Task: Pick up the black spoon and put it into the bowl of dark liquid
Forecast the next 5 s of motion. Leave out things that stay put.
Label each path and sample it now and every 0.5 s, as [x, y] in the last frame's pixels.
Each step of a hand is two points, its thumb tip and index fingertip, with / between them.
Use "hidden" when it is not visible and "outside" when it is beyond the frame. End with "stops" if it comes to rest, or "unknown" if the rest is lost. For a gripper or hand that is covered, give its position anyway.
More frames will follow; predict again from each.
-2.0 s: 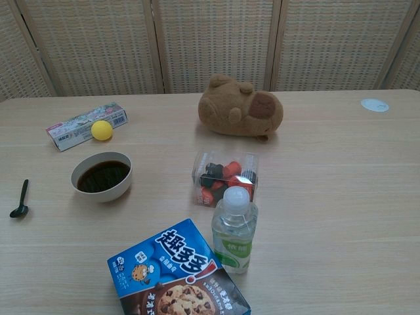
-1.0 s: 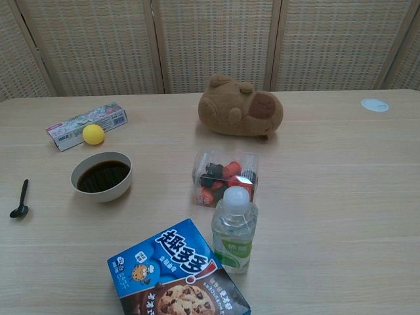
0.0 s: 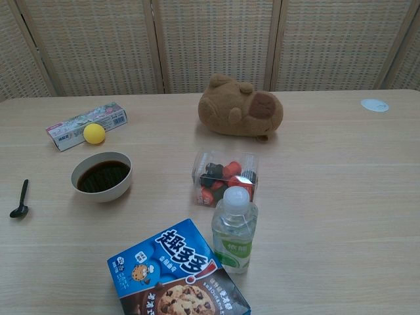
black spoon: [21, 202] [21, 202] [21, 202] [21, 202] [28, 201] [30, 200] [30, 200] [36, 199] [49, 194] [54, 192] [54, 192]
five-fingered robot hand: outside outside outside [0, 210]/[10, 207] [0, 201]/[28, 203] [13, 197]/[47, 197] [3, 200]/[26, 201] [0, 204]/[29, 208] [14, 199]/[48, 199] [12, 193]/[46, 175] [4, 192]/[31, 162]

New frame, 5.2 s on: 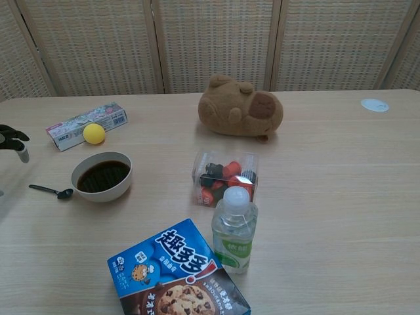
black spoon: [54, 192] [54, 192] [54, 192] [54, 192] [54, 192] [54, 192] [54, 193] [53, 190] [43, 168] [38, 144] [53, 139]
five-fingered robot hand: [2, 193]/[26, 161] [14, 187]/[27, 170] [28, 180]/[34, 173] [30, 187]/[36, 180] [34, 189]/[40, 182] [36, 191]/[41, 184] [37, 191]/[42, 186] [37, 189]/[40, 185] [27, 165]/[28, 161] [21, 135]/[21, 131] [38, 124]/[39, 120]

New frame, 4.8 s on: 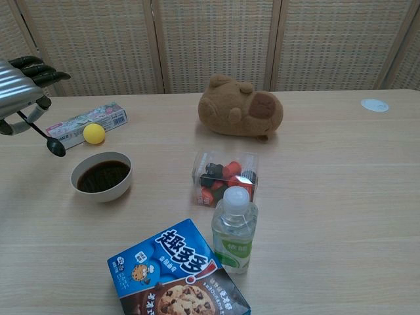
black spoon: [45, 137] [64, 142] [79, 153] [99, 162] [112, 161] [100, 160] [111, 164] [116, 162] [114, 164] [104, 163] [96, 161]
five-fingered robot hand: [30, 125]/[30, 121] [51, 124]/[54, 120] [72, 140]/[76, 136] [94, 151]/[98, 148] [106, 148]/[110, 145] [94, 148]/[98, 145] [106, 153]/[109, 149] [110, 150]/[114, 146] [108, 153]/[112, 150] [97, 151]/[101, 148] [87, 148]/[91, 145]

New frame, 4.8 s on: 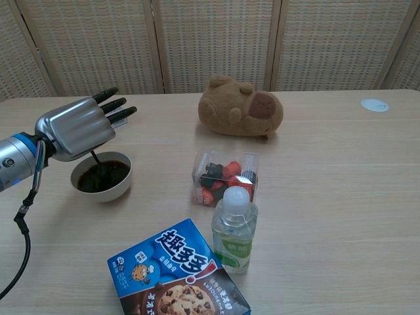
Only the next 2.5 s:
black spoon: [97, 160] [94, 162] [108, 164] stops
five-fingered robot hand: [88, 148]/[92, 144] [86, 150]/[90, 146] [80, 150]/[119, 125] [34, 146]/[71, 97] outside outside

